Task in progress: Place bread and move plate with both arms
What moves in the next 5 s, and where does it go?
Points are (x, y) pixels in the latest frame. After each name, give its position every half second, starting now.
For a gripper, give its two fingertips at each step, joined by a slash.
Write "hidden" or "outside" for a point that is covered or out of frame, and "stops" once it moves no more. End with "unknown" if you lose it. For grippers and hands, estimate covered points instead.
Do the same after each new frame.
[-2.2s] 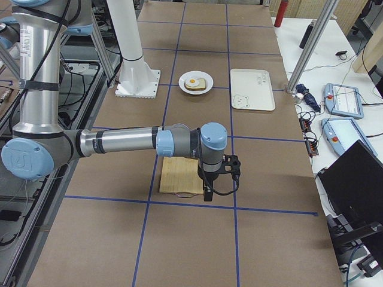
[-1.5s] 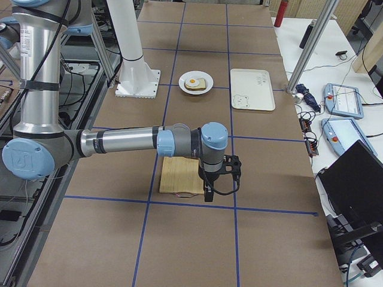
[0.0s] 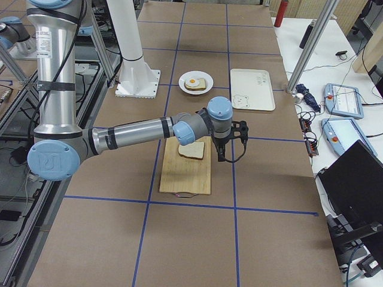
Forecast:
plain bread slice: (191, 150) (191, 150) (191, 150) (191, 150) (191, 150) (191, 150) (191, 150) (192, 148) (193, 139) (197, 117) (200, 96)
robot's right gripper: (219, 141)/(220, 159) (209, 140)/(208, 156) (203, 146)/(202, 159) (199, 152)/(199, 162) (199, 154)/(198, 162) (198, 154)/(197, 161) (198, 156)/(197, 158) (196, 153)/(196, 155) (197, 144)/(197, 146) (207, 123)/(207, 125) (214, 95)/(214, 97)

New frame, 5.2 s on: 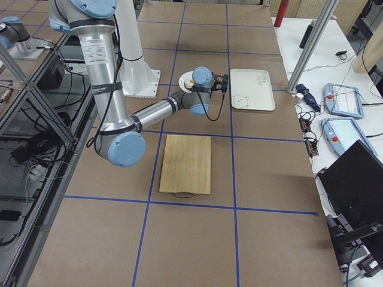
plain bread slice: (202, 85) (200, 83) (197, 81) hidden hidden hidden hidden (196, 80) stops
robot's left gripper: outside outside outside outside outside outside (222, 12)/(219, 14) (215, 24)/(214, 24) (206, 40)/(206, 39) (195, 59)/(195, 58) (192, 72)/(192, 71)
robot's right gripper: (210, 85)/(210, 87) (199, 79)/(199, 80) (199, 83)/(199, 84) (202, 84)/(202, 85) (211, 72)/(212, 84) (232, 80)/(231, 94) (241, 121)/(246, 135) (224, 167)/(230, 185) (203, 193)/(206, 214) stops

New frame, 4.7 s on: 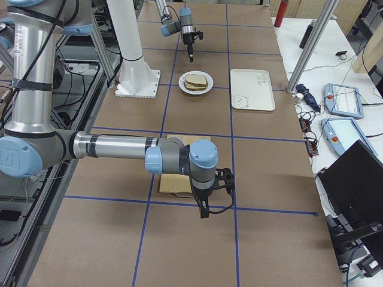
plain bread slice: (196, 80) (196, 80) (196, 80) (196, 81) (196, 81) (196, 82) (196, 82) (196, 82) (196, 81) (209, 77) (227, 71)
round white plate: (196, 83) (196, 83) (196, 83) (196, 84) (196, 84) (196, 85) (196, 85) (196, 85) (196, 84) (209, 80) (226, 74)
bread slice with fried egg: (195, 84) (195, 84) (195, 84) (196, 85) (196, 86) (196, 86) (196, 86) (195, 86) (195, 86) (208, 81) (226, 75)
robot's left gripper: (192, 65)/(193, 64) (192, 73)/(192, 73) (192, 74)/(192, 74) (192, 76)/(193, 76) (193, 78)/(193, 78) (193, 78)/(193, 78) (193, 78)/(193, 78) (193, 78)/(193, 78) (192, 77)/(193, 76) (194, 74)/(194, 73) (212, 64)/(212, 64)

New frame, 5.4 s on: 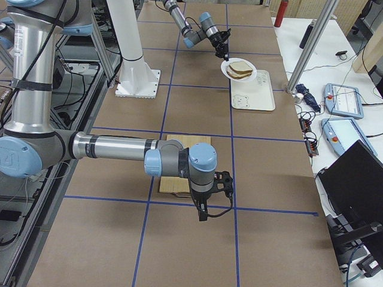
plain bread slice: (241, 67) (253, 74) (257, 79) (256, 82) stops
round white plate: (239, 70) (251, 77) (255, 82) (254, 85) stops
bread slice with fried egg: (239, 71) (251, 78) (255, 83) (254, 87) stops
robot's left gripper: (230, 66)/(230, 65) (241, 73)/(242, 73) (243, 79)/(244, 79) (238, 81)/(243, 77) (231, 75)/(237, 70) (222, 68)/(223, 70) (223, 46)/(220, 53) (228, 17)/(223, 23) outside/(219, 4) outside outside

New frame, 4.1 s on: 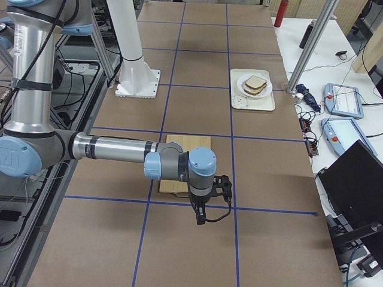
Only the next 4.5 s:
robot's left gripper: outside/(217, 2) outside outside outside stops

